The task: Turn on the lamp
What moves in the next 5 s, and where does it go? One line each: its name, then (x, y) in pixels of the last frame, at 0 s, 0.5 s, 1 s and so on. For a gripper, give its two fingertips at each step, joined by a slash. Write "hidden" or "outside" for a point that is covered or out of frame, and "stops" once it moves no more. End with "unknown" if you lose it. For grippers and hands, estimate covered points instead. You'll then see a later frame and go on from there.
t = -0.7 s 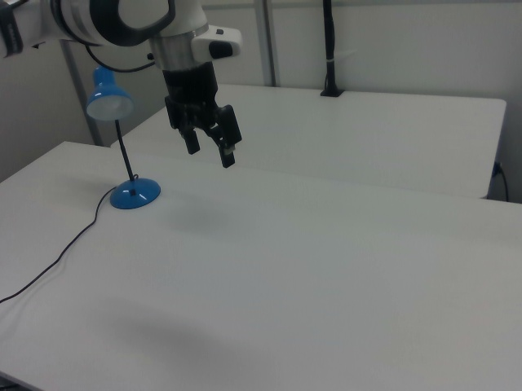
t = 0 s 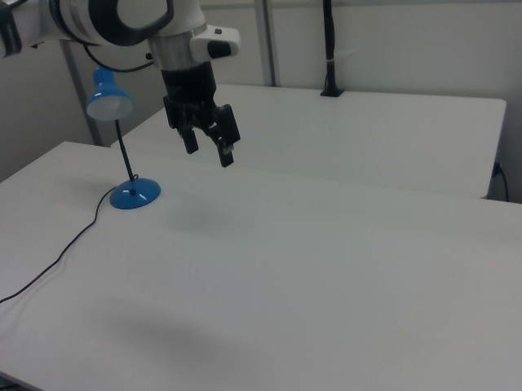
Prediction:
gripper: (227, 165)/(195, 153) (225, 165)/(194, 152) (224, 164)/(193, 152) (213, 164)/(180, 151) (202, 163)/(169, 153) (154, 159)/(150, 158) (144, 152)/(144, 152) (146, 165)/(145, 165) (140, 184)/(138, 185) stops

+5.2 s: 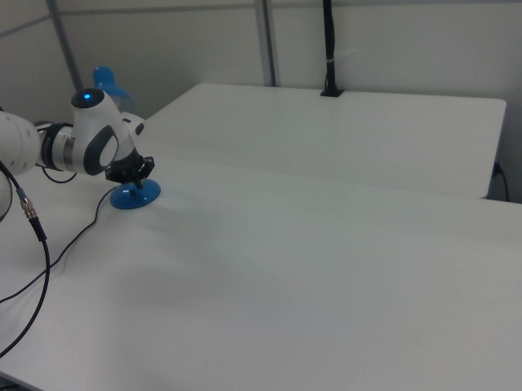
gripper: (141, 186)/(139, 187) (134, 187)/(133, 187) (133, 189)/(132, 189) (134, 188)/(133, 188) (133, 188)/(132, 188) (131, 184)/(130, 185) (135, 172)/(134, 172) (139, 183)/(132, 184) (152, 188)/(131, 184) (174, 179)/(141, 170) unknown

